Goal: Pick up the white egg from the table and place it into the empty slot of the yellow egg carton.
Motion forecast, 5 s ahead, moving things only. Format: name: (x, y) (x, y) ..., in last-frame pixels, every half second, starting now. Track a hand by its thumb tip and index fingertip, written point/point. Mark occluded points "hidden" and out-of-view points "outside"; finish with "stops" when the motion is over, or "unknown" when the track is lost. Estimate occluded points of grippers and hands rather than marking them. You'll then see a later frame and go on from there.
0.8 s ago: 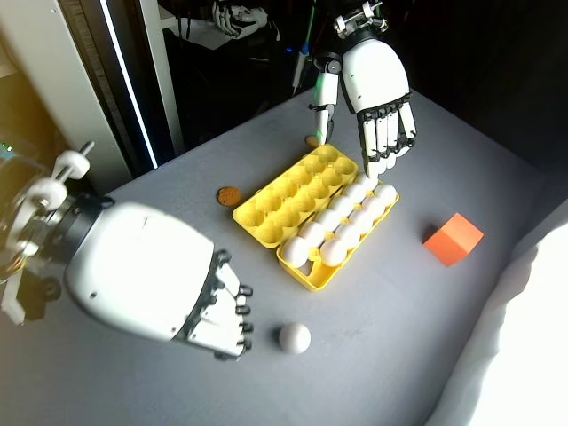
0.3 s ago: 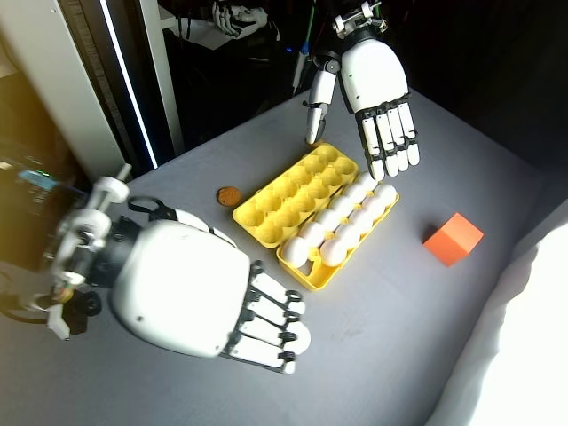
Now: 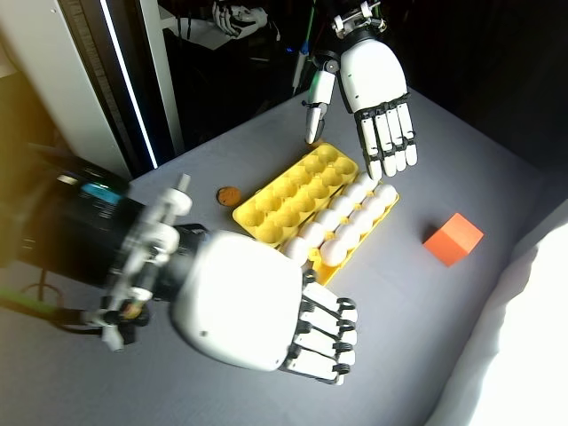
left robot hand: (285, 286)/(351, 316) (292, 302)/(343, 320) (294, 315)/(337, 328) (286, 327)/(326, 340) (283, 331)/(319, 342) (281, 332)/(315, 341) (281, 332)/(311, 339) (281, 332)/(307, 338) (298, 296)/(325, 301) (307, 264)/(334, 267) (308, 254)/(335, 255)
right robot hand: (309, 142)/(375, 178) (315, 144)/(382, 179) (319, 145)/(383, 179) (327, 145)/(391, 176) (329, 145)/(393, 176) stops

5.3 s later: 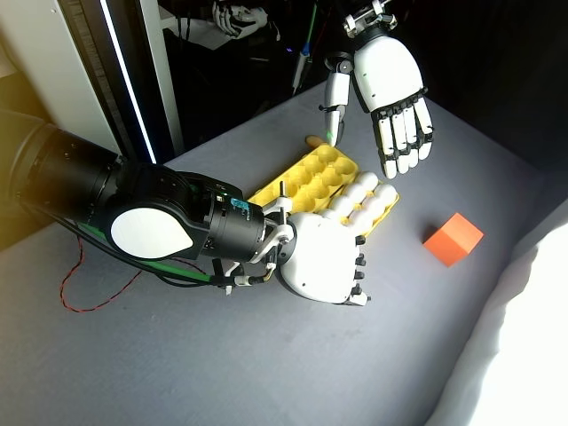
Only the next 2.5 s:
left robot hand: (308, 251)/(335, 251) (303, 257)/(331, 258) (308, 252)/(351, 258) (320, 230)/(377, 236) (294, 222)/(348, 238) (243, 246)/(297, 286)

